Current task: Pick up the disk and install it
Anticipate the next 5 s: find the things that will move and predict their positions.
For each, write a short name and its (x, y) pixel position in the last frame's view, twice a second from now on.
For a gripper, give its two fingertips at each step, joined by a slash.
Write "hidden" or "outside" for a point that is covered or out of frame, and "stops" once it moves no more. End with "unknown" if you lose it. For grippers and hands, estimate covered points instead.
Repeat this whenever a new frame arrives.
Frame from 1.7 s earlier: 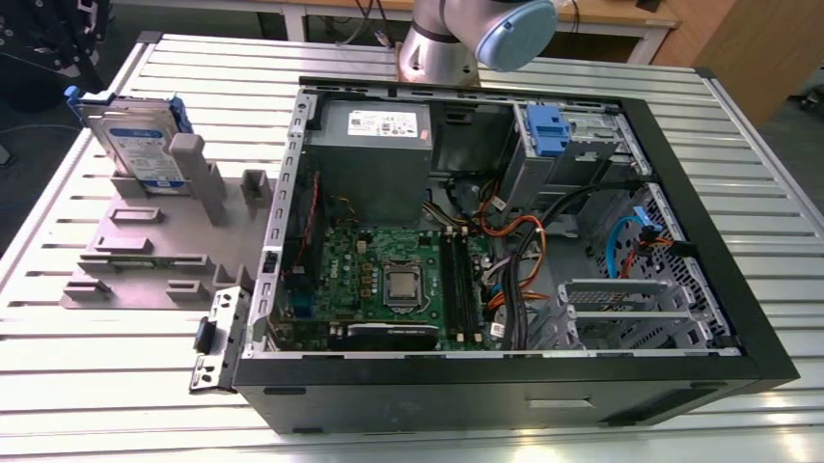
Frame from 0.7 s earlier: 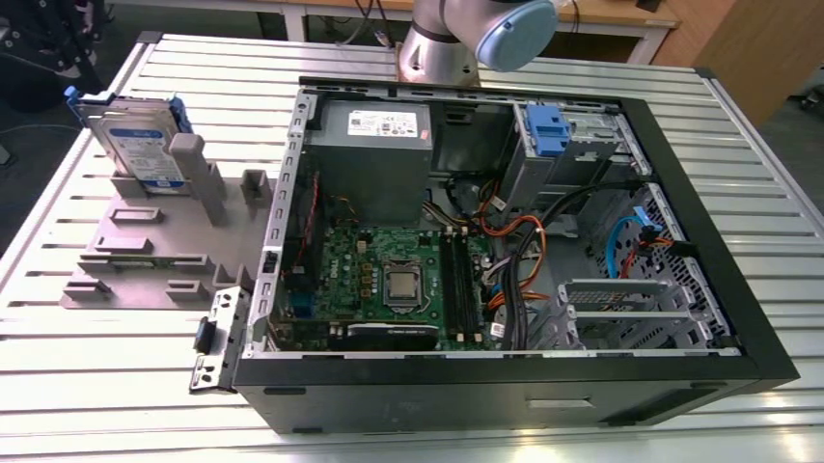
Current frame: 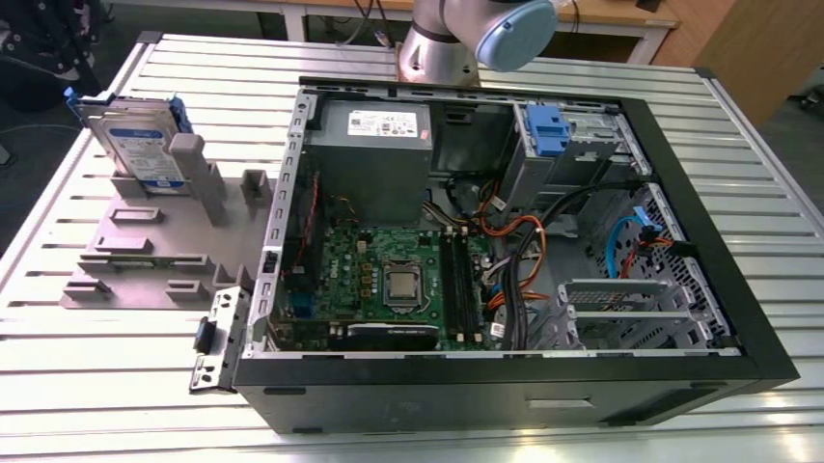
gripper: (92, 92)/(92, 92) (93, 94)/(92, 95) (92, 92)/(87, 98) (95, 90)/(86, 102) (97, 88)/(87, 102) (101, 83)/(84, 107) (102, 86)/(85, 114) (105, 91)/(89, 118) (106, 96)/(92, 123) (110, 101)/(96, 128) (111, 106)/(98, 133)

